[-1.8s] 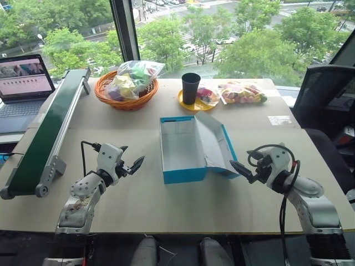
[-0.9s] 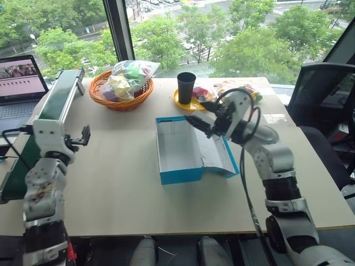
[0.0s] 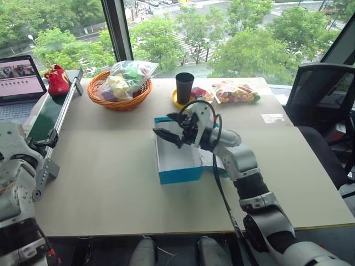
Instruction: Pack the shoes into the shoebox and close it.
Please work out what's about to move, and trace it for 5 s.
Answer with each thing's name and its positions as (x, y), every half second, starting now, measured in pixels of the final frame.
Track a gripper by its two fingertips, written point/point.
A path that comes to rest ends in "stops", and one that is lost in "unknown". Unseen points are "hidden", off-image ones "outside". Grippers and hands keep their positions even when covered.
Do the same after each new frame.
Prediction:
red shoe with yellow laces: (58, 81) (52, 94) (44, 110) (32, 129) (20, 149) (51, 115) (119, 66) (162, 62) (173, 67) (176, 83) (180, 122)
left gripper: (29, 132)/(54, 129) (6, 135)/(31, 130) (0, 144)/(23, 141) (0, 147)/(22, 145) (0, 150)/(21, 148) (39, 111)/(55, 111) (110, 65)/(121, 66) (153, 63)/(163, 64) (165, 67)/(175, 68) (155, 75)/(170, 81) (137, 100)/(155, 111)
right gripper: (153, 129)/(166, 115) (156, 137)/(169, 121) (155, 139)/(166, 122) (155, 138)/(167, 121) (155, 137)/(167, 120) (158, 122)/(171, 111) (170, 96)/(181, 93) (180, 74)/(186, 75) (178, 70)/(185, 70) (179, 87)/(184, 84) (180, 122)/(183, 114)

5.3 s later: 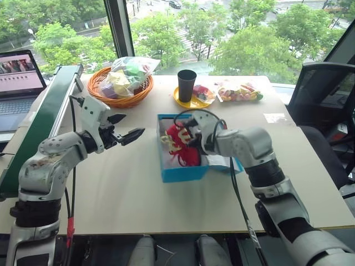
red shoe with yellow laces: hidden hidden hidden hidden (61, 74) (52, 89) (44, 106) (50, 112) (79, 103) (108, 94) (155, 99)
left gripper: (126, 115)/(145, 129) (123, 115)/(143, 128) (109, 116)/(129, 128) (53, 131)/(77, 133) (18, 143)/(43, 139) (17, 141)/(42, 138) (21, 143)/(47, 141) (35, 137)/(60, 136) (68, 120)/(89, 121) (100, 103)/(117, 106) (148, 107)/(163, 112)
right gripper: (180, 142)/(182, 132) (180, 139)/(182, 129) (172, 134)/(178, 122) (147, 130)/(161, 114) (141, 135)/(154, 118) (143, 137)/(157, 119) (142, 135)/(156, 116) (145, 127)/(158, 110) (154, 109)/(166, 100) (163, 92)/(174, 91) (180, 83)/(186, 99)

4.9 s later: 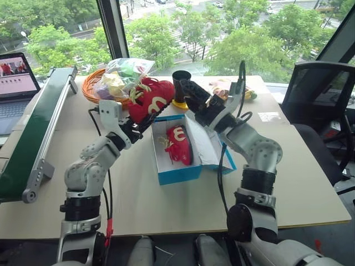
red shoe with yellow laces: (150, 100) (172, 98) (178, 99) (172, 110) (168, 132) (170, 144) (173, 154) (173, 154) (173, 154) (170, 154) (169, 153)
blue shoebox with hinged lid: (191, 147) (191, 147) (191, 147) (191, 147) (191, 147) (190, 147) (191, 147) (191, 147) (191, 147) (189, 146) (191, 138)
left gripper: (144, 108)/(159, 112) (165, 107)/(180, 112) (170, 106)/(186, 114) (125, 130)/(142, 143) (126, 133)/(142, 149) (131, 138)/(147, 154) (136, 140)/(151, 157) (151, 133)/(160, 156) (158, 122)/(162, 146) (123, 100)/(133, 124) (106, 100)/(118, 122)
right gripper: (180, 81)/(185, 97) (184, 90)/(188, 108) (182, 96)/(186, 105) (176, 108)/(180, 110) (167, 124)/(173, 122) (164, 128)/(171, 124) (159, 117)/(168, 114) (200, 126)/(211, 120) (222, 181)/(231, 180) (222, 168)/(227, 167) (223, 144)/(229, 141)

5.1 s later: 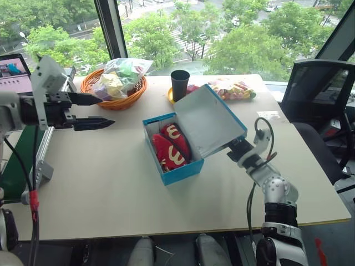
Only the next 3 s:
blue shoebox with hinged lid: (191, 136) (172, 144) (171, 147) (172, 146) stops
left gripper: (103, 100)/(115, 121) (102, 111)/(114, 132) (104, 111)/(116, 132) (107, 113)/(119, 134) (113, 115)/(127, 133) (120, 131)/(139, 143) (125, 156)/(145, 164)
right gripper: (224, 139)/(229, 136) (187, 134)/(193, 132) (168, 145)/(174, 143) (163, 141)/(169, 138) (195, 136)/(206, 128) (230, 151)/(248, 142) (239, 165)/(260, 160)

